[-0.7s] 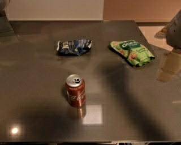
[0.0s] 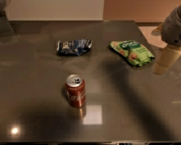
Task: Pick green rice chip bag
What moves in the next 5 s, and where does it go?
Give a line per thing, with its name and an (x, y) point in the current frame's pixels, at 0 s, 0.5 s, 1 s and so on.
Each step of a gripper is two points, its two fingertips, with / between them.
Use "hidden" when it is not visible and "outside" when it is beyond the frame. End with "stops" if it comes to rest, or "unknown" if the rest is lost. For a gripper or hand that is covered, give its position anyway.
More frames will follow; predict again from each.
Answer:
green rice chip bag: (133, 52) (133, 52) (133, 52) (133, 52) (133, 52) (133, 52) (132, 51) (132, 48) (130, 43) (128, 36) (126, 27)
robot gripper: (157, 73)/(153, 33) (151, 68)/(149, 32) (144, 63)/(147, 34) (139, 60)/(145, 37) (136, 60)/(144, 40) (134, 60)/(142, 45) (132, 59)/(138, 52) (133, 54)/(137, 50) (134, 49)/(136, 45) (134, 42)/(136, 39) (133, 34)/(135, 31)

